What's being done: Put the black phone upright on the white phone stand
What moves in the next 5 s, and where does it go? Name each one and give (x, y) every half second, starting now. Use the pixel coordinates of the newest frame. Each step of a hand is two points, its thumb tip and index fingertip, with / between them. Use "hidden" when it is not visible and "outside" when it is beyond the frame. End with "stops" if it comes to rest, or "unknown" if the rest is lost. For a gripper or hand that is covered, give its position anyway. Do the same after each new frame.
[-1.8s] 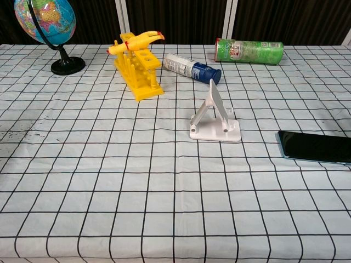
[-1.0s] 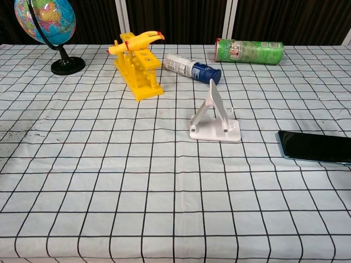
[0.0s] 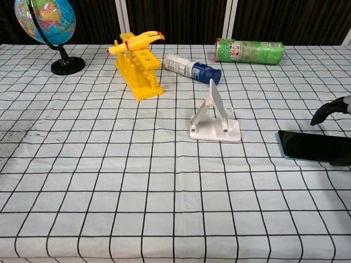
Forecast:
black phone: (321, 147) (321, 147) (321, 147) (321, 146) (321, 145) (322, 146) (327, 135) (336, 106) (306, 66) (269, 70) (239, 72)
five-fingered robot hand: (331, 162)/(313, 123) (330, 162)/(314, 124) (325, 161)/(312, 126) (324, 161)/(313, 130) (324, 162)/(314, 133) (325, 163)/(316, 134) (336, 154)/(324, 123) (346, 130)/(337, 99) (307, 84)/(305, 57) (268, 86)/(270, 62) (235, 87)/(240, 65)

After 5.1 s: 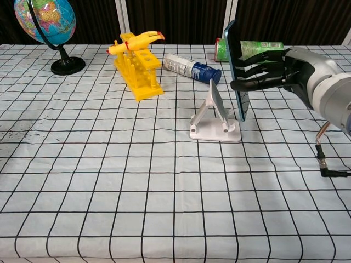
black phone: (237, 71) (232, 69) (235, 71) (234, 73) (231, 75) (229, 77) (227, 80) (226, 82) (226, 82) (223, 86) (222, 89)
five-fingered robot hand: (233, 85)/(238, 65) (228, 80)/(233, 65) (231, 83)/(236, 67) (229, 84)/(235, 68) (227, 86)/(232, 70) (225, 88)/(230, 72) (223, 91)/(229, 74) (222, 96)/(228, 76) (222, 95)/(228, 75) (221, 100)/(224, 79) (219, 103)/(222, 81)

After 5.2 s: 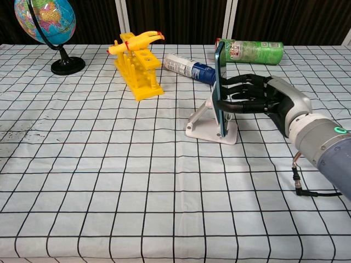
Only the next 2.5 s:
five-fingered robot hand: (219, 104)/(221, 82) (217, 106)/(220, 82) (216, 106)/(219, 81) (216, 108)/(235, 70) (237, 111)/(255, 65) (301, 114)/(309, 56)

